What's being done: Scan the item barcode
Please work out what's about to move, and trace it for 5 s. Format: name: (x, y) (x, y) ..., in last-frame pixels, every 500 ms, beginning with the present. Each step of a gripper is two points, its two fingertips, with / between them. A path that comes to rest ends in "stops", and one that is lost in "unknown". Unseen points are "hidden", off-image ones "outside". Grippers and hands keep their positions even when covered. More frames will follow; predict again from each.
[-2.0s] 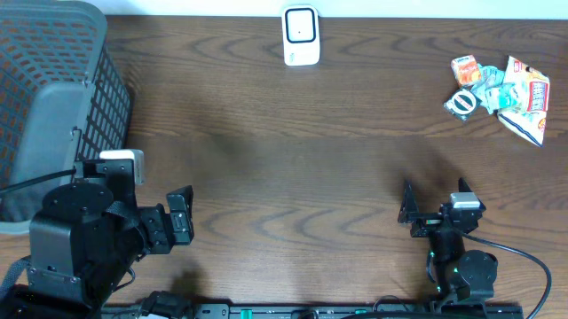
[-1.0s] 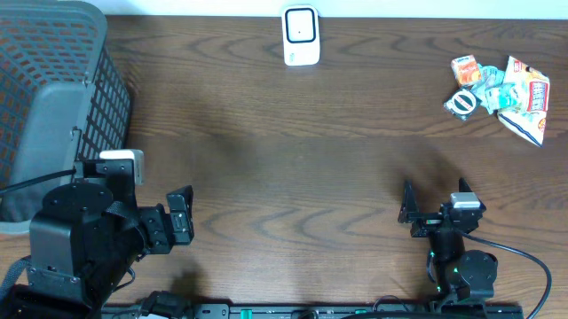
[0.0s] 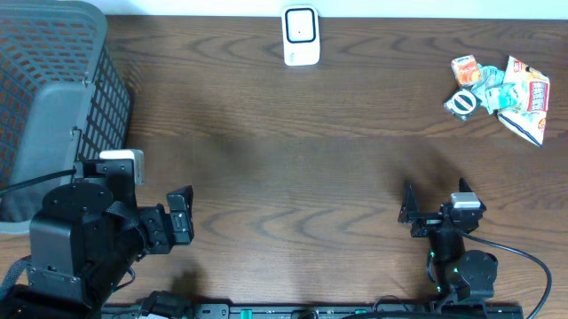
robot's left gripper: (130, 193)/(189, 192) (130, 193)/(189, 192) (121, 209)/(182, 209) (142, 188)/(199, 201) (148, 206)/(201, 217) (153, 186)/(204, 197) (152, 175)/(200, 182) (154, 169)/(201, 176) (162, 174)/(207, 181) (161, 180)/(205, 183) (159, 179)/(205, 184)

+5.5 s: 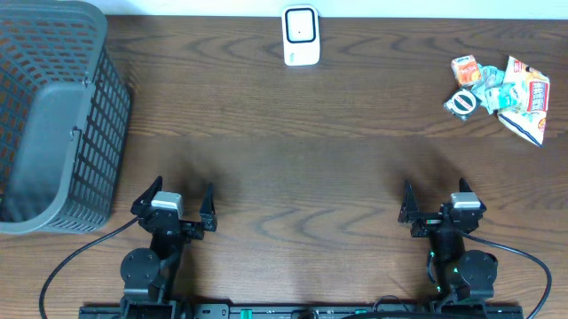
robot's left gripper: (164, 179)/(210, 186) (164, 179)/(209, 185) (159, 180)/(205, 184) (155, 181)/(202, 183) stops

